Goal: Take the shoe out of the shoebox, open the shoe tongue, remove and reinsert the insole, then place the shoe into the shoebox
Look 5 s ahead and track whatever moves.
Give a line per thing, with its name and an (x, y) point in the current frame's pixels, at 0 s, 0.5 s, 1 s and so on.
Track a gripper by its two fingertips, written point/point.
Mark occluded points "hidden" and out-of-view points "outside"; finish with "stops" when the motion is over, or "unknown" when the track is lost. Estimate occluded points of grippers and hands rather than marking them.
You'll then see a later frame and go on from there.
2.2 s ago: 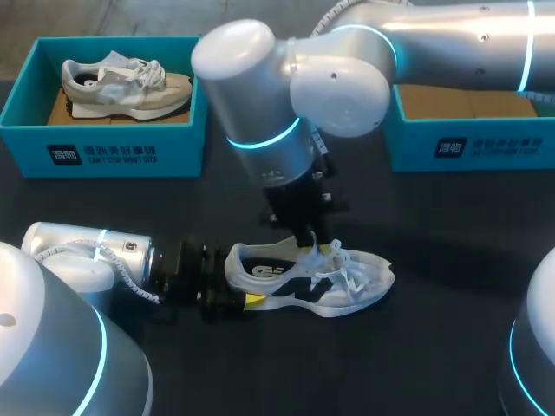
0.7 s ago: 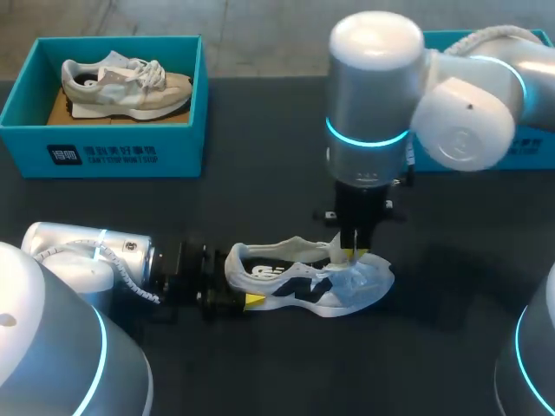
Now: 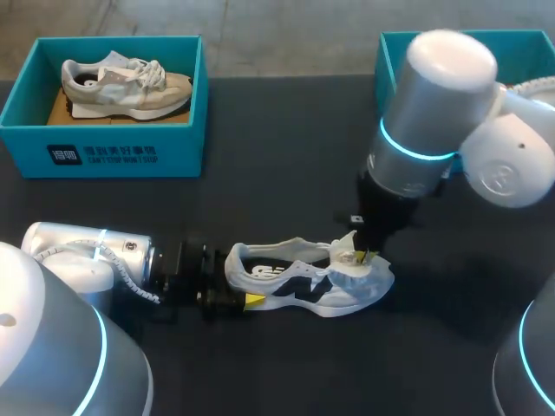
robot's right gripper: (361, 258)/(363, 258) (366, 267)/(367, 267) (345, 260)/(376, 264) (316, 243)/(366, 240) (296, 230)/(331, 218) (287, 228)/(287, 228) (283, 229)/(283, 229) (284, 232)/(284, 232) (268, 247)/(268, 247) (269, 248)/(269, 248) (287, 258)/(287, 258)

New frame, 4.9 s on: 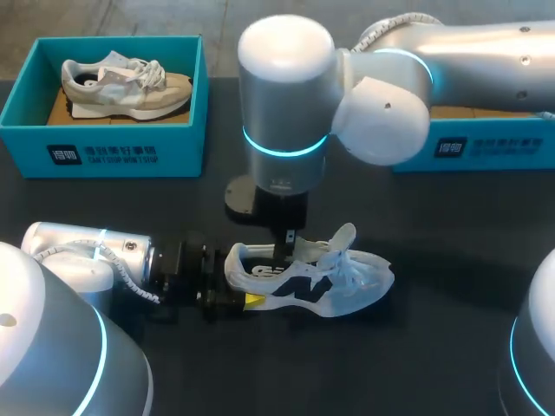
robot's right gripper: (285, 256)/(285, 256) (290, 262)/(290, 262) (277, 259)/(277, 259) (270, 259)/(270, 259) (285, 267)/(285, 267) (300, 269)/(300, 269) (306, 267)/(306, 267) (308, 268)/(309, 259) (305, 277)/(306, 269) (305, 275)/(306, 265) (303, 280)/(304, 269)

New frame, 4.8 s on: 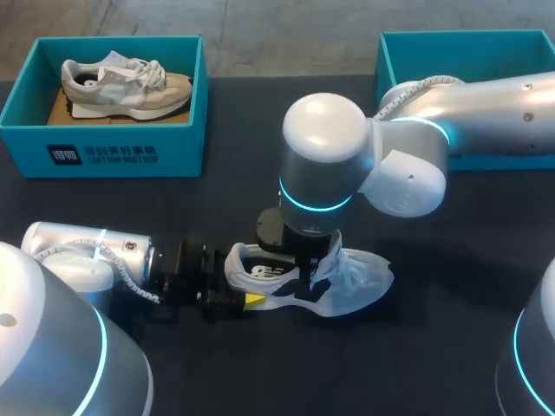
black insole: (310, 279) (310, 280) (310, 282) (310, 282) (313, 283) (313, 282) (310, 279) (307, 275) (304, 273) stops
robot's right gripper: (303, 278)/(305, 266) (305, 286)/(307, 275) (303, 291)/(304, 284) (303, 294)/(303, 292) (306, 295)/(306, 293) (308, 290)/(308, 288) (308, 285)/(308, 283) (302, 279)/(302, 277) (298, 273)/(298, 271) (297, 274)/(297, 267) (297, 273)/(297, 260)

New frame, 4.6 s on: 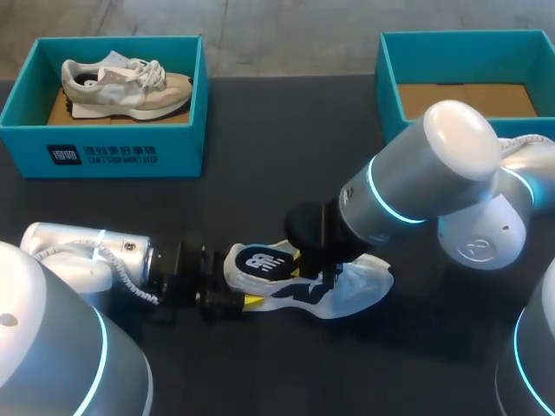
robot's right gripper: (297, 274)/(297, 265) (297, 272)/(298, 257) (299, 266)/(298, 246) (299, 257)/(296, 234) (293, 249)/(288, 226) (284, 252)/(276, 224) (279, 252)/(271, 230) (273, 257)/(265, 241) (271, 259)/(263, 247) (272, 266)/(264, 255) (270, 270)/(262, 259)

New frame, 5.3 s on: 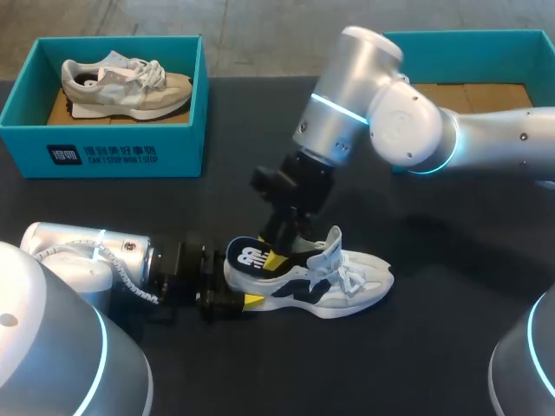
black insole: (294, 270) (294, 270) (292, 268) (286, 260) (280, 254) (272, 246) (264, 224) (267, 211) (272, 188) (275, 151) (280, 128)
robot's right gripper: (268, 269)/(261, 260) (265, 267)/(261, 262) (261, 261)/(260, 260) (256, 251)/(255, 250) (248, 239)/(247, 238) (238, 231)/(237, 230) (232, 209)/(231, 208) (237, 190)/(237, 188) (232, 162)/(232, 160) (244, 114)/(244, 112) (270, 88)/(270, 87)

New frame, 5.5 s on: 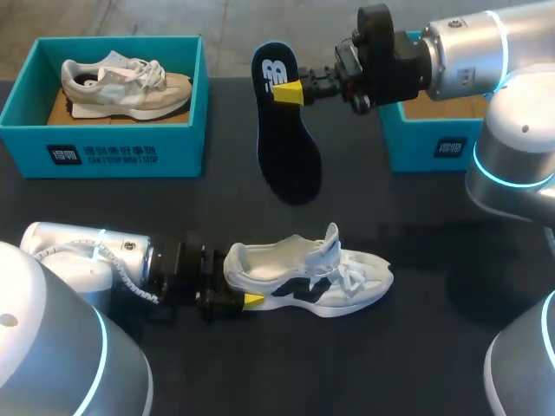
black insole: (285, 128) (298, 94) (323, 100) (351, 100) (379, 100) (407, 100) (413, 114) (415, 129) (424, 154) (429, 170) (425, 170)
robot's right gripper: (273, 91)/(273, 90) (294, 51)/(294, 50) (321, 55)/(321, 54) (335, 35)/(335, 34) (386, 20)/(386, 20) (399, 46)/(398, 46) (407, 65)/(406, 65) (409, 77)/(409, 76) (429, 113)/(428, 113) (427, 119)/(426, 119) (425, 116)/(424, 115)

